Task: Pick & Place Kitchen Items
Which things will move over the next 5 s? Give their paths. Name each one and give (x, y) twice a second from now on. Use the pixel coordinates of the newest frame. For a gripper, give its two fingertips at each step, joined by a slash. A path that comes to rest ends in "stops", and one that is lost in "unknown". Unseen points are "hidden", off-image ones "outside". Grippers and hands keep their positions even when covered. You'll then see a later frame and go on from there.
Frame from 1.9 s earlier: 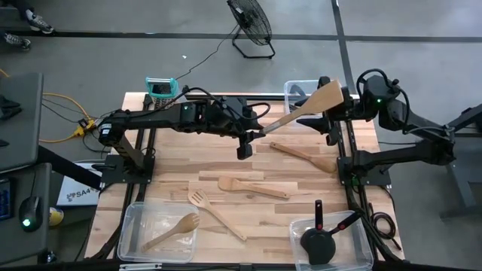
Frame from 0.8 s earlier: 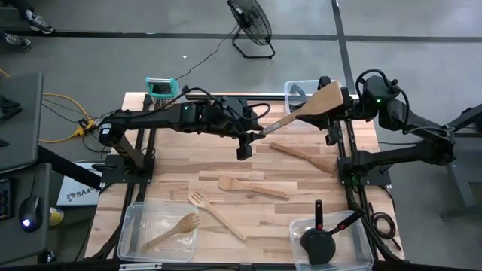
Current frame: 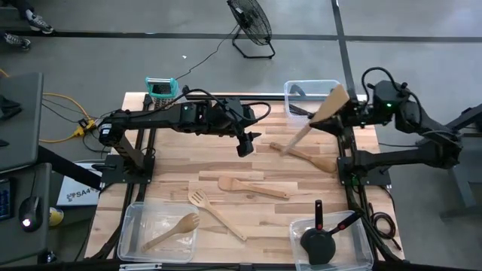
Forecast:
wooden spatula: (320, 115) (337, 139) (334, 152) (327, 178) (324, 203) (324, 218) (322, 230) (319, 238) (317, 243) stops
robot's left gripper: (258, 122)/(261, 134) (256, 122)/(260, 134) (251, 124)/(254, 136) (250, 125)/(253, 137) (250, 125)/(253, 137) (250, 125)/(253, 137) (249, 125)/(252, 137) (248, 126)/(251, 138) stops
robot's right gripper: (308, 123)/(307, 118) (328, 144)/(327, 141) (328, 157)/(327, 155) (319, 177)/(321, 175) (320, 205)/(323, 201) (323, 221)/(323, 215) (327, 232)/(327, 226) (328, 238)/(331, 222) (333, 220)/(337, 210) (323, 171)/(328, 161) (326, 153)/(334, 142)

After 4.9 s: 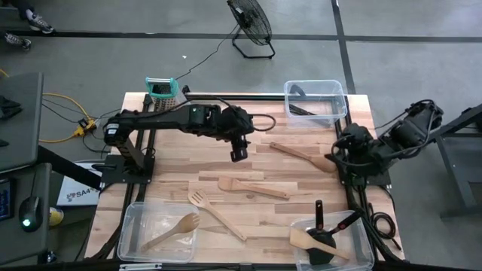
robot's left gripper: (247, 130)/(250, 142) (249, 125)/(252, 136) (250, 125)/(254, 135) (250, 125)/(254, 135) (250, 125)/(255, 134) (250, 125)/(255, 134) (250, 125)/(255, 134) (249, 125)/(254, 134) (241, 119)/(247, 129) (232, 127)/(237, 136) (232, 126)/(238, 135)
robot's right gripper: (325, 155)/(334, 145) (326, 145)/(335, 135) (321, 146)/(329, 136) (308, 151)/(316, 142) (305, 153)/(312, 142) (302, 157)/(306, 145) (300, 159)/(305, 148) (301, 163)/(305, 153) (302, 161)/(304, 157) (302, 161)/(303, 159) (297, 160)/(297, 157)

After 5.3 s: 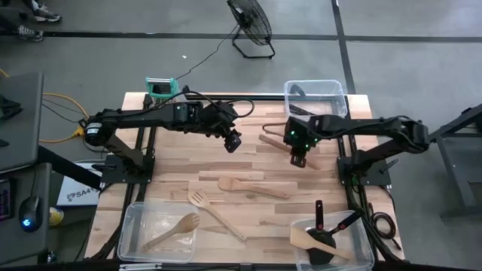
darker wooden spoon: (292, 152) (285, 132) (277, 123) (267, 120) (264, 123) (264, 124) (263, 123) (243, 139) (222, 158) (202, 178) (186, 195)
robot's left gripper: (235, 125)/(241, 134) (247, 120)/(253, 129) (262, 109)/(266, 120) (268, 106)/(271, 117) (268, 107)/(271, 116) (269, 109)/(270, 115) (268, 109)/(269, 114) (249, 119)/(251, 123) (234, 141)/(236, 146) (212, 161)/(214, 165) (194, 184)/(196, 189)
robot's right gripper: (292, 154)/(292, 152) (287, 139)/(288, 136) (278, 128)/(278, 125) (268, 125)/(268, 122) (264, 128)/(264, 125) (265, 129)/(264, 126) (273, 138)/(272, 125) (287, 136)/(288, 123) (289, 138)/(291, 125) stops

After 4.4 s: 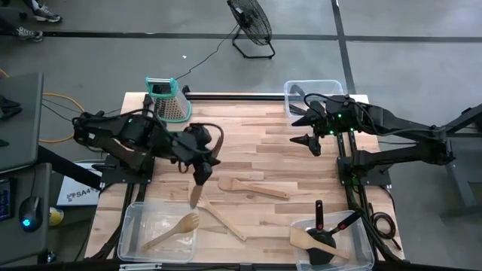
darker wooden spoon: (205, 175) (189, 192) (173, 209) (165, 221) (167, 223) (170, 221) stops
robot's left gripper: (218, 156)/(220, 161) (198, 179)/(200, 184) (186, 194)/(188, 199) (179, 203)/(181, 207) (182, 206)/(185, 213) (180, 207)/(183, 214) (191, 187)/(195, 195) (193, 183)/(197, 191) (203, 172)/(208, 180) (221, 162)/(224, 170) (221, 161)/(224, 170)
robot's right gripper: (290, 140)/(292, 126) (290, 140)/(291, 126) (290, 140)/(292, 127) (291, 138)/(293, 125) (293, 137)/(297, 125) (294, 140)/(299, 128) (277, 154)/(279, 142) (266, 174)/(267, 162) (267, 186)/(268, 172) (274, 197)/(276, 185) (276, 200)/(279, 188)

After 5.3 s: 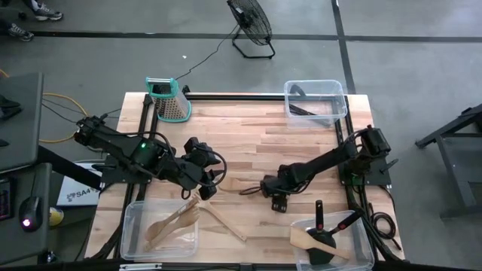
light wooden spoon: (251, 187) (251, 187) (251, 187) (251, 186) (251, 183) (254, 165) (259, 130) (266, 100) (270, 97) (268, 98) (264, 102)
robot's left gripper: (221, 162)/(224, 171) (221, 162)/(224, 171) (221, 162)/(224, 171) (221, 163)/(224, 171) (221, 160)/(224, 169) (221, 156)/(225, 164) (229, 144)/(234, 152) (247, 123)/(250, 131) (257, 111)/(260, 120) (265, 108)/(269, 123) (274, 102)/(278, 118)
robot's right gripper: (276, 200)/(279, 188) (276, 200)/(279, 188) (277, 197)/(278, 189) (277, 194)/(278, 191) (278, 191)/(278, 187) (281, 180)/(281, 176) (289, 151)/(291, 148) (287, 131)/(289, 127) (282, 131)/(281, 126) (281, 131)/(280, 126) (276, 135)/(275, 130)

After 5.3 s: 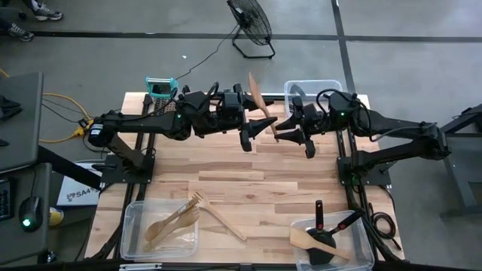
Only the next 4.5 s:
light wooden spoon: (261, 104) (261, 105) (261, 105) (247, 123) (233, 141) (218, 158) (198, 179) (178, 200) (167, 209) (166, 215)
robot's left gripper: (274, 101)/(278, 117) (275, 108)/(277, 113) (276, 109)/(277, 115) (268, 107)/(270, 112) (249, 123)/(250, 128) (225, 164)/(226, 168) (197, 187)/(199, 191) (183, 197)/(185, 201) (177, 205)/(179, 209) (172, 215)/(174, 219)
robot's right gripper: (275, 135)/(274, 131) (275, 137)/(274, 132) (276, 140)/(274, 130) (284, 144)/(281, 129) (289, 137)/(290, 123) (288, 137)/(289, 123) (287, 134)/(289, 120) (282, 134)/(285, 122) (278, 136)/(281, 124) (278, 138)/(281, 125)

